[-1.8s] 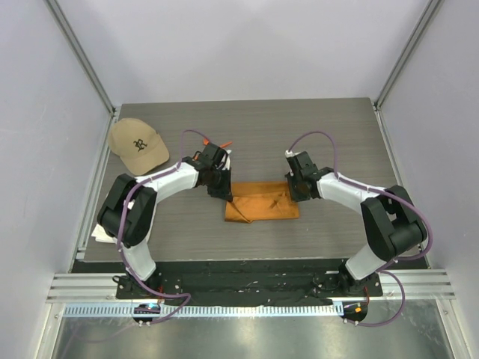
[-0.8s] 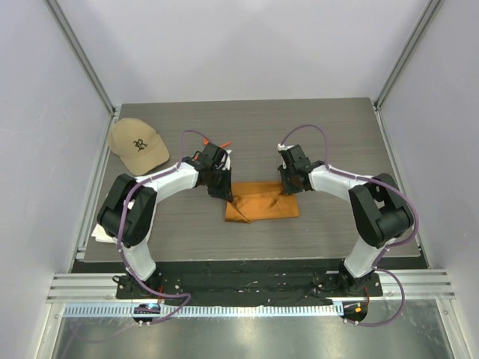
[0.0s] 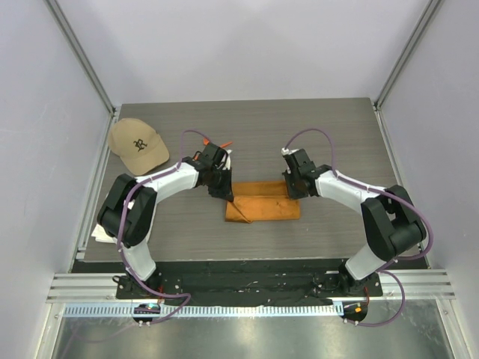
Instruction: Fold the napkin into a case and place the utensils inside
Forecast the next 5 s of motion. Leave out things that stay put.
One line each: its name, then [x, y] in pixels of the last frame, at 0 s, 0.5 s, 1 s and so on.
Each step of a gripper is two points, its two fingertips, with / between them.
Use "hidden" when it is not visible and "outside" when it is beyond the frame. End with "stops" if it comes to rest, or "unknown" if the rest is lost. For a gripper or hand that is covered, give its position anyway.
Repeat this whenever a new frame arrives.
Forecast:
robot's left gripper: [232, 199]/[233, 199] [232, 199]/[232, 199] [230, 199]/[231, 199] [230, 198]/[230, 198] [230, 199]/[230, 199] [223, 189]/[233, 189] [235, 202]/[235, 202] [232, 201]/[232, 201] [230, 201]/[230, 201] [231, 200]/[231, 199] [227, 193]/[231, 192]
robot's right gripper: [293, 196]/[293, 196] [294, 198]/[294, 198] [286, 192]/[293, 190] [286, 201]/[287, 201] [288, 193]/[290, 193] [285, 184]/[290, 184] [250, 191]/[251, 191] [235, 208]/[235, 208] [234, 212]/[234, 212] [248, 217]/[248, 217] [260, 198]/[261, 198]

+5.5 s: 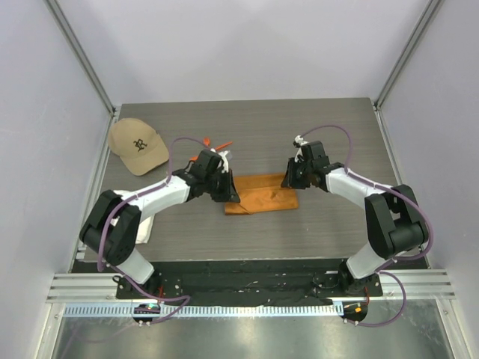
orange cloth napkin: [260, 194] [260, 195] [247, 212] [243, 216] [241, 218] stops
robot's left gripper: [238, 200]/[239, 200] [234, 202]/[234, 202] [226, 189]/[231, 188] [238, 203]/[239, 203] [238, 206]/[239, 206] [236, 202]/[238, 202] [240, 203]/[244, 203] [238, 203]/[239, 203] [237, 206]/[238, 205] [246, 205]/[262, 205] [264, 216]/[285, 217]
robot's right gripper: [282, 185]/[285, 186] [287, 198]/[289, 198] [256, 235]/[259, 234] [265, 192]/[280, 193] [267, 212]/[281, 212] [258, 228]/[268, 227] [258, 212]/[268, 213] [256, 219]/[265, 219] [249, 208]/[260, 207] [273, 194]/[286, 197] [316, 194]/[333, 204]

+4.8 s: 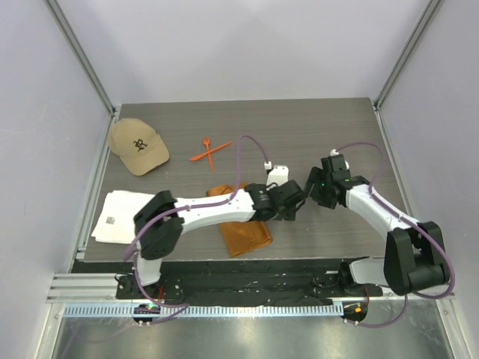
robot's left gripper: [266, 210]/[288, 211] [259, 222]/[278, 224] [258, 227]/[270, 227] [257, 230]/[257, 230] [255, 230]/[256, 230] [257, 230]/[257, 230] [256, 229]/[256, 229] [254, 231]/[255, 231] [234, 198]/[235, 198] [232, 207]/[232, 207] [238, 204]/[238, 204]
robot's right gripper: [303, 195]/[319, 203] [320, 193]/[337, 204] [318, 194]/[334, 205] [304, 195]/[318, 202] [269, 194]/[279, 201] [252, 196]/[260, 202] [246, 191]/[252, 195] [250, 192]/[250, 192] [250, 193]/[250, 193] [251, 194]/[251, 194] [239, 192]/[239, 192]

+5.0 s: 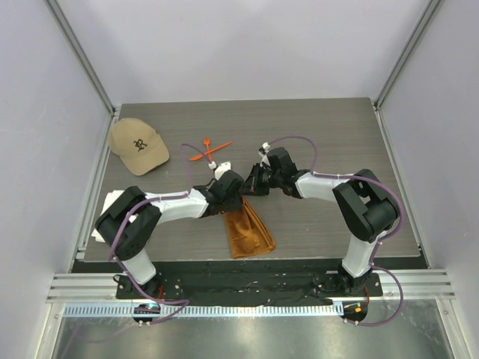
orange cloth napkin: [244, 225] [245, 224] [246, 224] [247, 222] [248, 220] [250, 220] [255, 220] [262, 221] [275, 216] [273, 214] [268, 215]
robot's left gripper: [238, 204]/[239, 204] [234, 200]/[235, 200] [239, 203]/[240, 203] [259, 227]/[279, 238] [268, 234]/[285, 244] [269, 239]/[275, 242] [276, 243]/[277, 243] [275, 247]/[275, 247] [289, 235]/[290, 235] [275, 232]/[275, 232] [267, 235]/[267, 235]
robot's right gripper: [239, 192]/[239, 192] [243, 194]/[243, 194] [248, 192]/[248, 192] [254, 192]/[254, 192] [261, 191]/[261, 191] [263, 191]/[263, 191] [271, 193]/[271, 193] [278, 196]/[278, 196] [290, 183]/[290, 183] [291, 184]/[291, 184] [281, 186]/[281, 186]

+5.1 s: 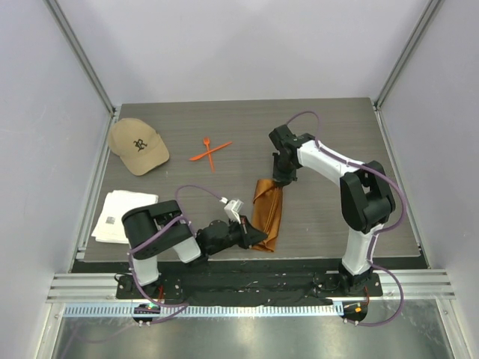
robot's left gripper: [267, 235]/[267, 235] [262, 239]/[265, 240] [258, 210]/[263, 211] [249, 204]/[251, 204] [257, 201]/[258, 201] [258, 201]/[259, 201] [258, 203]/[259, 203] [259, 203]/[260, 203] [260, 197]/[261, 197] [260, 186]/[260, 186] [261, 185]/[262, 185]
robot's right gripper: [278, 186]/[278, 186] [270, 180]/[271, 180] [269, 177]/[269, 177] [268, 178]/[268, 178] [265, 182]/[265, 182] [262, 179]/[262, 179] [270, 177]/[273, 178] [268, 177]/[272, 179] [271, 179]/[271, 179] [271, 178]/[271, 178] [262, 178]/[262, 178]

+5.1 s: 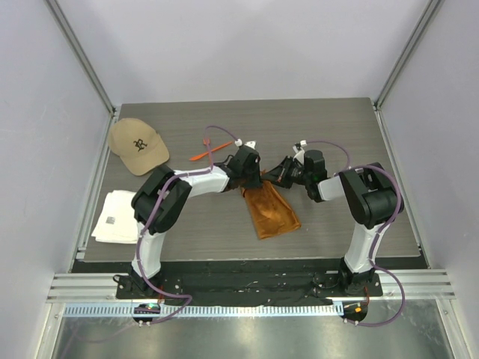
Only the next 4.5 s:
robot's left gripper: [261, 185]/[262, 184] [255, 190]/[256, 190] [242, 198]/[243, 198] [245, 193]/[249, 193] [253, 196]/[256, 195] [254, 195]/[256, 195] [257, 190]/[258, 190] [253, 194]/[255, 194] [235, 193]/[236, 193] [235, 195]/[235, 195]
robot's right gripper: [262, 178]/[262, 178] [261, 180]/[262, 180] [262, 183]/[262, 183] [261, 183]/[262, 184] [260, 182]/[262, 184] [260, 180]/[260, 180] [255, 179]/[255, 179] [254, 184]/[254, 184] [255, 185]/[255, 185] [251, 186]/[251, 186]

